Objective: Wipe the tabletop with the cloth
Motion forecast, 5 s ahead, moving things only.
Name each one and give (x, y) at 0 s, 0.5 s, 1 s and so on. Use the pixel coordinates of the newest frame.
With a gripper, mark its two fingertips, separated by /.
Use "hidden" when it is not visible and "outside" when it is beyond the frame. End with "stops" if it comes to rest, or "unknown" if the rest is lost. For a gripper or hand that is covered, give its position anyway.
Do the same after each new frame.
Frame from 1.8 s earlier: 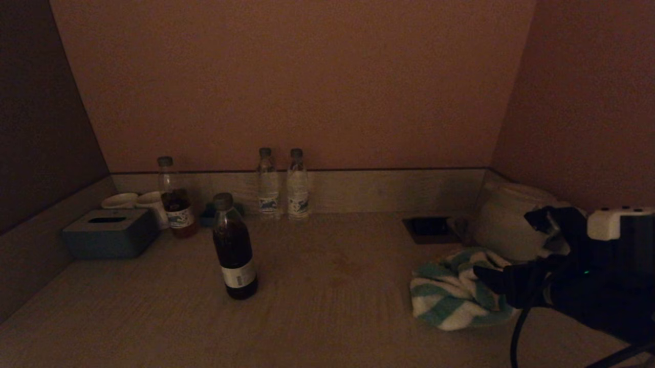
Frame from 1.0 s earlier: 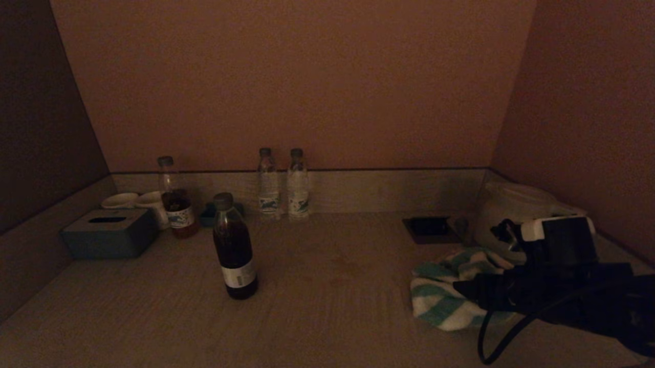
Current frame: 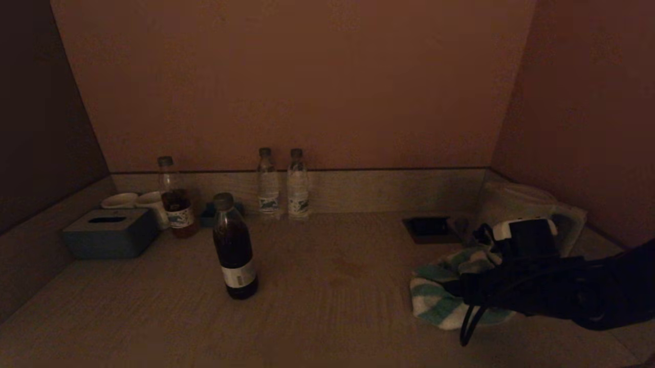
green and white striped cloth: (468, 288) (466, 287) (466, 287) (466, 286) (456, 268) (434, 241) (405, 210) (385, 198) (371, 198) (363, 198) (359, 197)
robot's right gripper: (441, 281)/(490, 283) (437, 288)/(484, 289) (441, 293)/(474, 293) (453, 293)/(457, 293) (448, 276)/(452, 276) (435, 242)/(438, 242) (397, 186)/(400, 186) (372, 188)/(375, 188) (358, 187)/(361, 187) (353, 184)/(356, 184) (350, 182)/(353, 182)

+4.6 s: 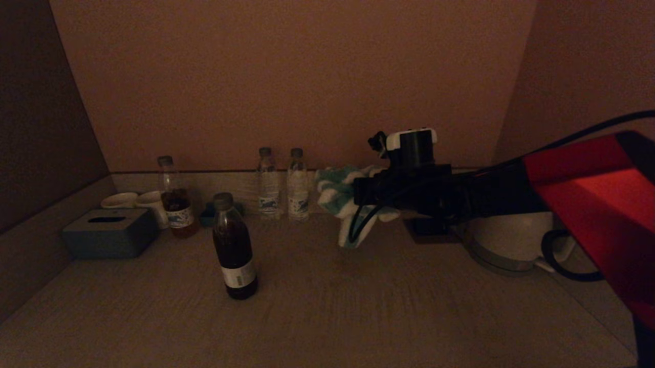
green and white striped cloth: (362, 198) (358, 198) (354, 209) (348, 215) (342, 224) (337, 232) (333, 239) (332, 245) (338, 251) (353, 247) (372, 238)
robot's right gripper: (352, 184)/(355, 184) (349, 183)/(352, 182) (347, 192)/(350, 192) (340, 201)/(343, 201) (331, 215)/(333, 215) (328, 224)/(330, 223) (325, 234)/(328, 233) (324, 245)/(327, 243) (333, 254)/(335, 253) (359, 246)/(362, 245) (374, 237)/(377, 236)

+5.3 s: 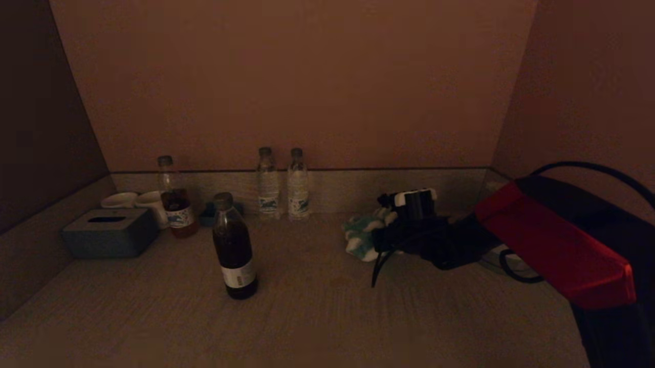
green and white striped cloth: (382, 234) (375, 231) (359, 232) (335, 238) (316, 253) (317, 269) (335, 272) (362, 252) (356, 246) (349, 241) (342, 236)
robot's right gripper: (375, 229)/(378, 228) (367, 225)/(370, 224) (348, 225)/(350, 224) (323, 229)/(326, 228) (311, 238)/(314, 236) (314, 273)/(316, 271) (344, 274)/(346, 272) (364, 246)/(367, 245) (364, 233)/(367, 232) (356, 228)/(358, 228) (334, 229)/(337, 228)

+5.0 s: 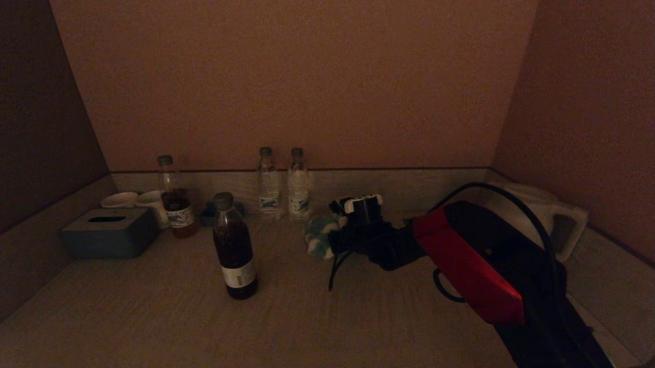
green and white striped cloth: (342, 236) (336, 248) (330, 260) (332, 271) (351, 280) (375, 284) (390, 290) (403, 297) (419, 301) (440, 299) (460, 299)
robot's right gripper: (334, 229)/(337, 228) (324, 239)/(326, 238) (320, 261)/(323, 260) (332, 272)/(334, 271) (354, 276)/(357, 274) (382, 282)/(384, 280) (399, 286)/(402, 285) (406, 298)/(409, 297) (419, 311)/(422, 310) (443, 305)/(447, 304) (468, 307)/(472, 307)

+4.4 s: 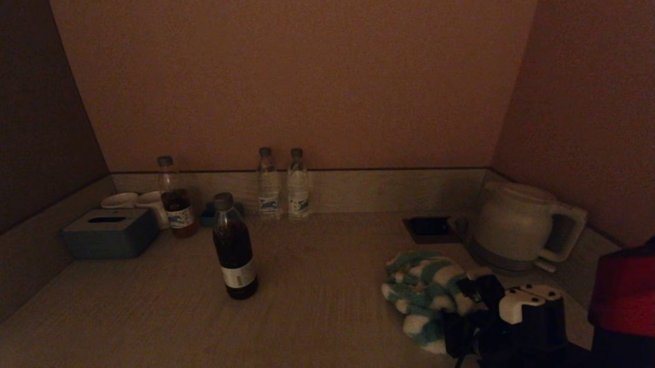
green and white striped cloth: (436, 300) (456, 299) (479, 296) (509, 290) (538, 284) (548, 282) (546, 284) (543, 287) stops
robot's right gripper: (438, 305)/(442, 304) (465, 306)/(469, 306) (486, 305)/(490, 305) (505, 289)/(510, 289) (538, 279)/(543, 280) (546, 277)/(551, 278) (534, 288)/(539, 289) (528, 287)/(533, 288) (519, 289)/(538, 293) (511, 286)/(554, 295) (516, 277)/(572, 287)

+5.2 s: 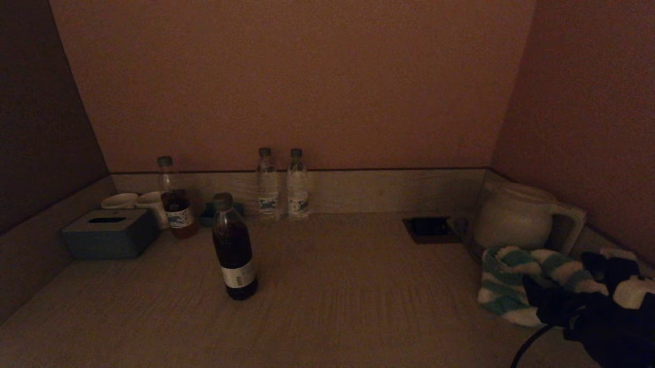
robot's right gripper: (519, 273)/(580, 284) (519, 276)/(584, 287) (539, 254)/(613, 259) outside outside outside outside outside outside outside outside

